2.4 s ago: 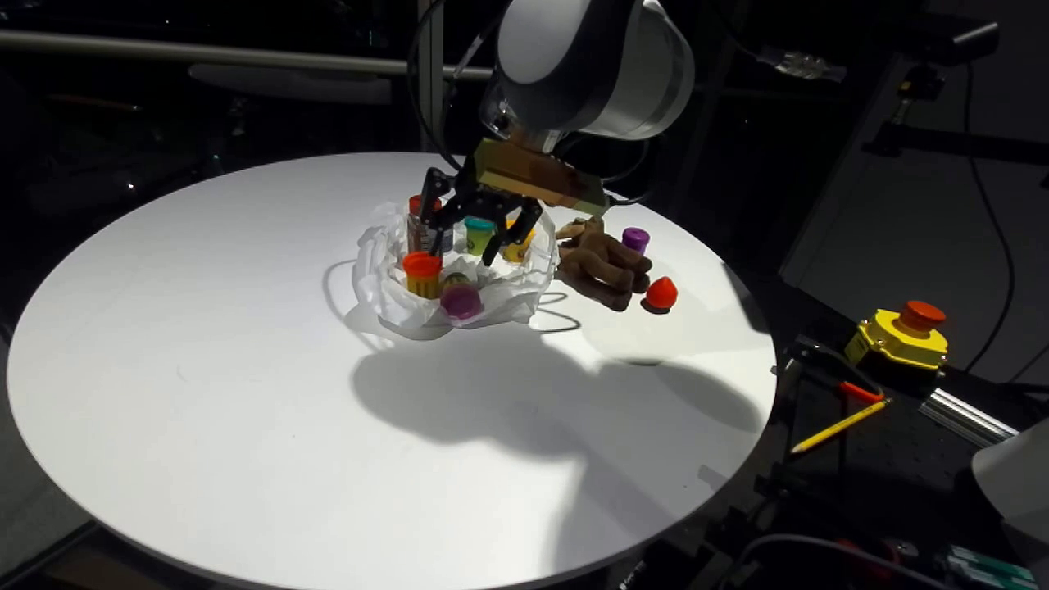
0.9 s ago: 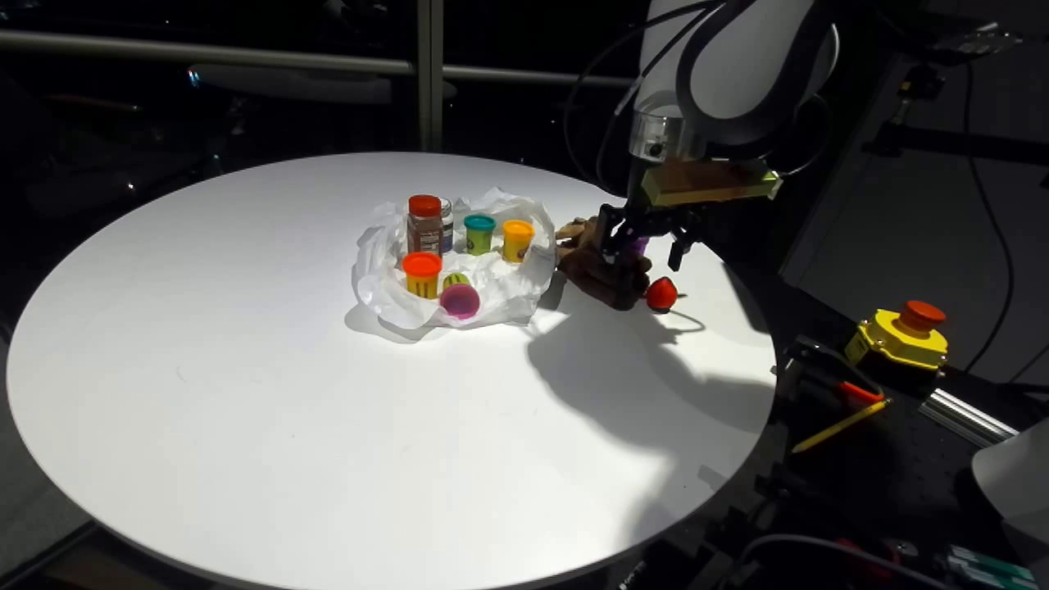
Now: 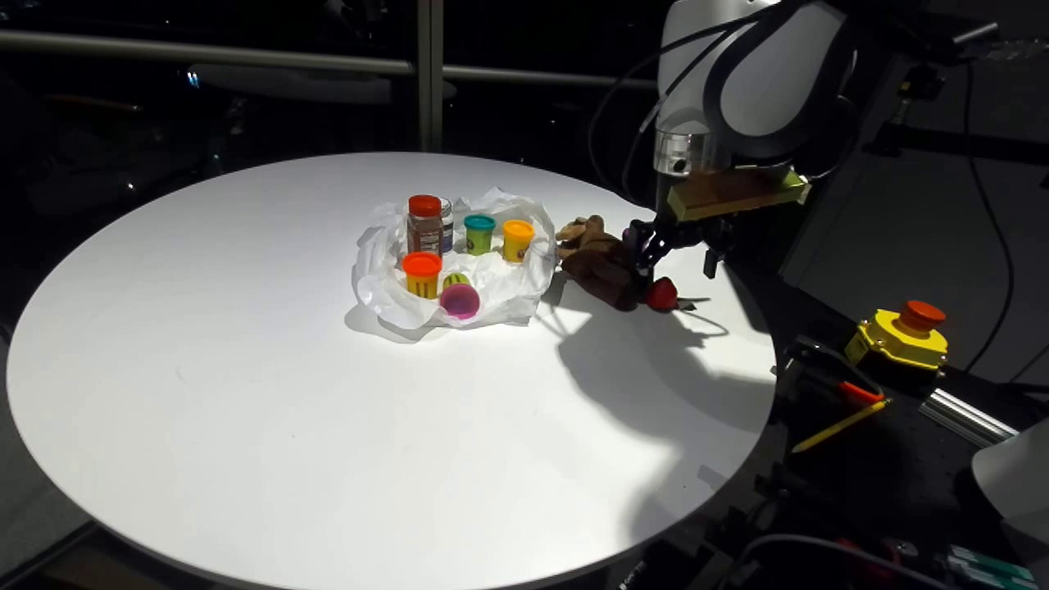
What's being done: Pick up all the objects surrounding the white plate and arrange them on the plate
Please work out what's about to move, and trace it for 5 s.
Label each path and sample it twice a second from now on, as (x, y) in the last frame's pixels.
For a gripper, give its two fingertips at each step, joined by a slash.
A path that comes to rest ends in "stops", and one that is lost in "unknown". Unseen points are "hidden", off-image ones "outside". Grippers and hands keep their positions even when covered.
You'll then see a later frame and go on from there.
red toy strawberry: (661, 293) (661, 293) (659, 295) (663, 289) (628, 224) (533, 223) (475, 233) (459, 254) stops
gripper: (705, 274)/(650, 286) (697, 289)/(645, 302) (677, 296)/(638, 306) (679, 294)/(652, 300) (648, 231)/(619, 234) (541, 229)/(509, 228) (485, 244)/(454, 241) (482, 240)/(435, 234) (559, 194)/(504, 190) (684, 173)/(631, 176) (690, 198)/(638, 203)

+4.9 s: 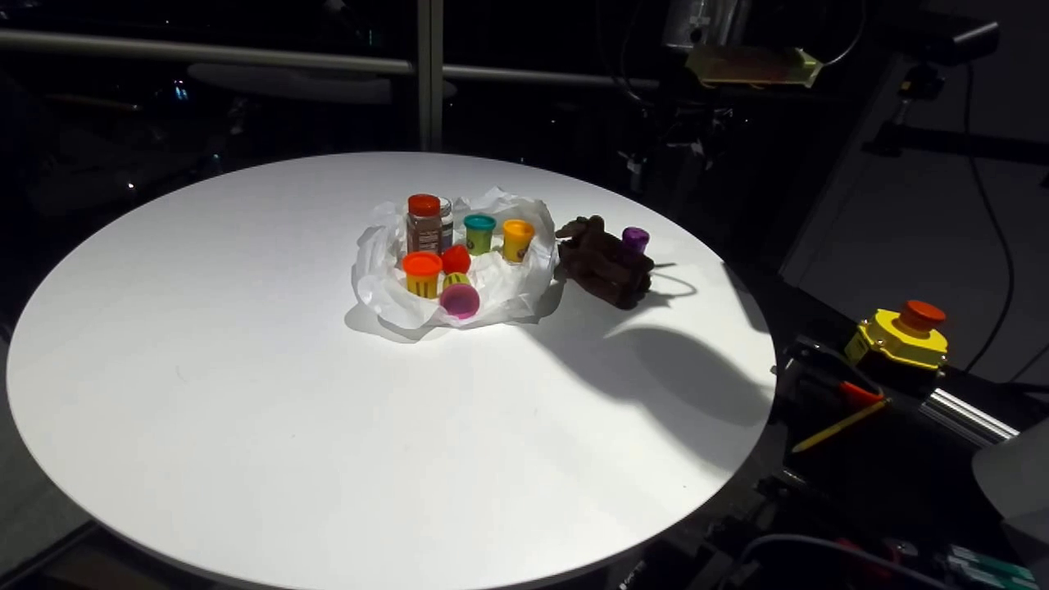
purple play-dough tub: (634, 246) (634, 246) (634, 246) (634, 246) (640, 244) (628, 208) (587, 197) (534, 225) (486, 249) stops
gripper: (691, 185)/(639, 189) (680, 221)/(630, 227) (669, 227)/(619, 227) (661, 230)/(612, 228) (656, 242)/(630, 241) (659, 207)/(632, 203) (587, 179)/(556, 174) (513, 228)/(481, 226) (502, 243)/(473, 244) (513, 220)/(466, 226) (580, 176)/(527, 189)

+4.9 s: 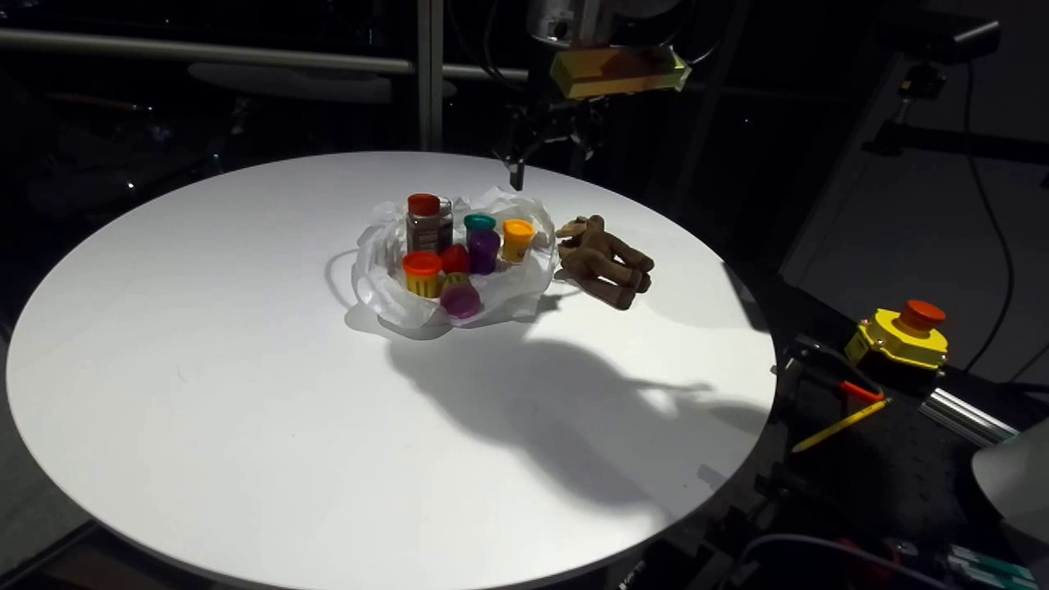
brown plush moose: (601, 262) (601, 262) (606, 261) (609, 261) (613, 247) (612, 187) (567, 193) (511, 217) (483, 231) (492, 229) (493, 228)
gripper: (571, 175)/(516, 187) (619, 222)/(573, 240) (625, 238)/(581, 256) (622, 250)/(587, 264) (615, 243)/(603, 246) (617, 177)/(608, 178) (550, 162)/(540, 164) (485, 216)/(475, 218) (476, 214)/(464, 217) (501, 194)/(458, 208) (502, 139)/(440, 152)

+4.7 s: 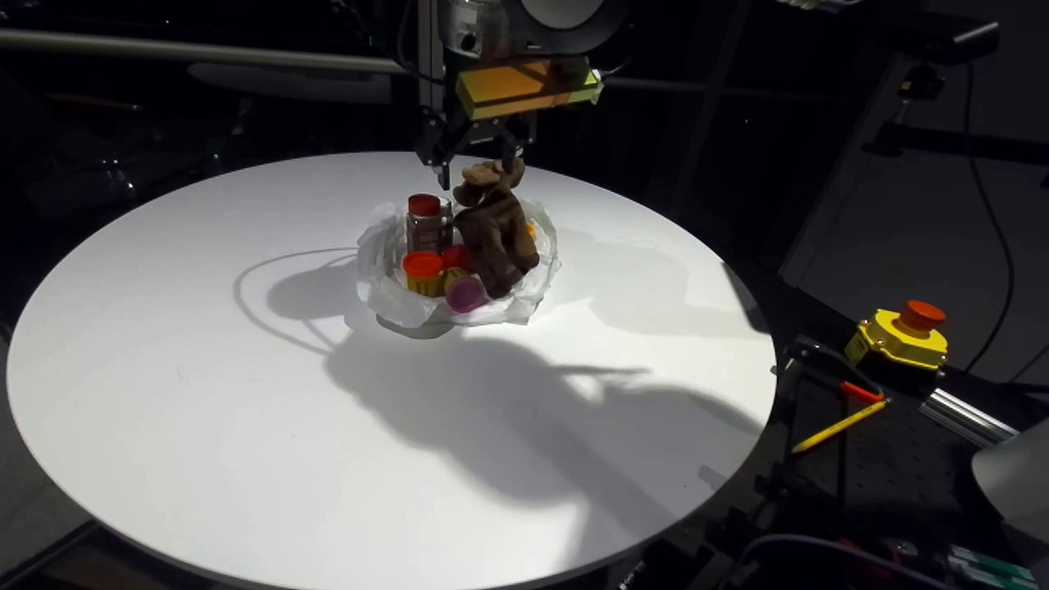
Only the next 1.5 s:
gripper: (504, 170)/(447, 185) (506, 103)/(436, 114) (615, 33)/(525, 52) (746, 15)/(664, 27)

